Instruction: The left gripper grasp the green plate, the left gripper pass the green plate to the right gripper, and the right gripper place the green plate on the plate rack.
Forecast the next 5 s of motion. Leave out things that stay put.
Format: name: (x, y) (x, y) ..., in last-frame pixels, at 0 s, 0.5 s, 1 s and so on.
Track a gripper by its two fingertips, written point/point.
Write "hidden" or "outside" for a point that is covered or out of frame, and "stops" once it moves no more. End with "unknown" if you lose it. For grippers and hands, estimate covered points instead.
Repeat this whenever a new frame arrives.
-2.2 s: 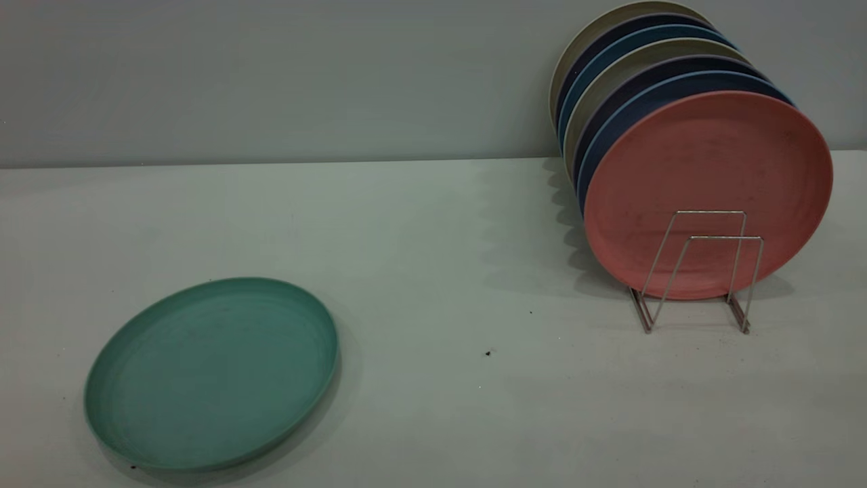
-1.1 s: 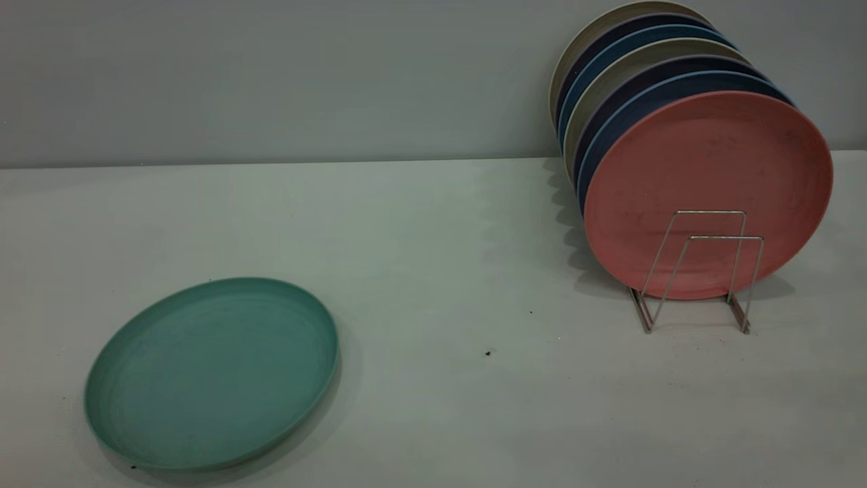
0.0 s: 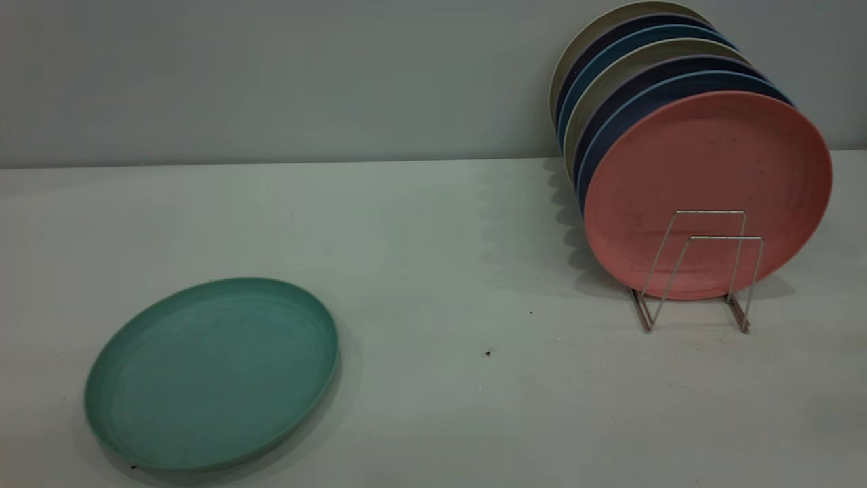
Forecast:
green plate: (211, 374) (211, 374) (211, 374) (211, 374) (218, 374) (247, 351) (292, 312) (348, 272) (404, 233) (423, 204) (489, 155)
robot's left gripper: outside outside outside/(37, 169) (33, 313)/(94, 306) (108, 392)/(156, 380) (140, 389)/(145, 388) (206, 259)/(207, 258) (286, 237)/(287, 237) (309, 225)/(310, 224) (315, 222)/(327, 212) (247, 124)/(277, 107)
robot's right gripper: outside outside (738, 52)/(782, 58) (512, 208)/(558, 212) (508, 215)/(554, 222) (510, 213)/(557, 221) (545, 197)/(584, 224) (504, 180)/(533, 220) (503, 187)/(530, 224) (516, 209)/(524, 218) (569, 157)/(573, 160)

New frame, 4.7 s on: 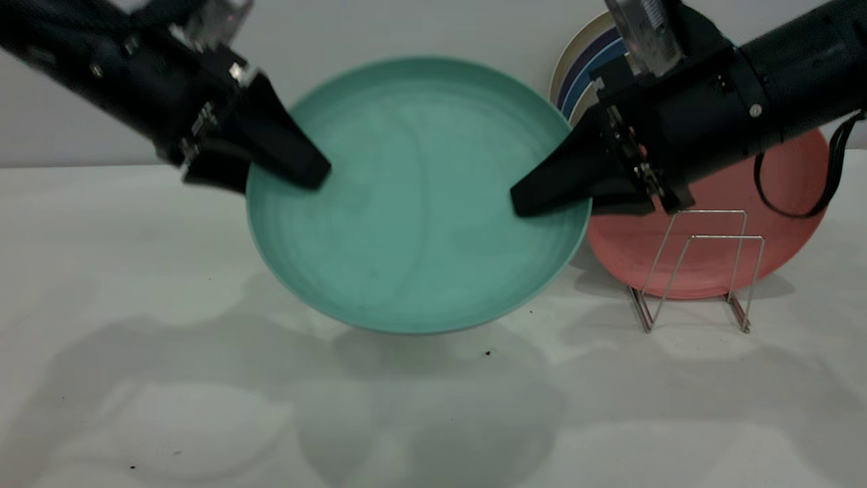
green plate: (420, 195) (542, 123) (653, 58) (715, 69) (734, 101) (740, 103) (741, 107) (736, 123) (746, 213) (738, 215) (731, 217)
robot's left gripper: (295, 195)/(322, 174) (208, 50)/(236, 37) (178, 15)/(207, 5) (178, 16)/(207, 5) (178, 18)/(208, 7) (180, 22)/(209, 11) (180, 22)/(209, 10) (180, 22)/(209, 11) (180, 22)/(209, 11) (174, 16)/(204, 5) outside
robot's right gripper: (520, 202)/(524, 207) (639, 102)/(643, 103) outside (786, 8)/outside (817, 33)/(819, 25) (815, 45)/(817, 38) (817, 51)/(820, 44) (809, 71)/(812, 62) (784, 92)/(791, 62) (738, 4)/outside outside

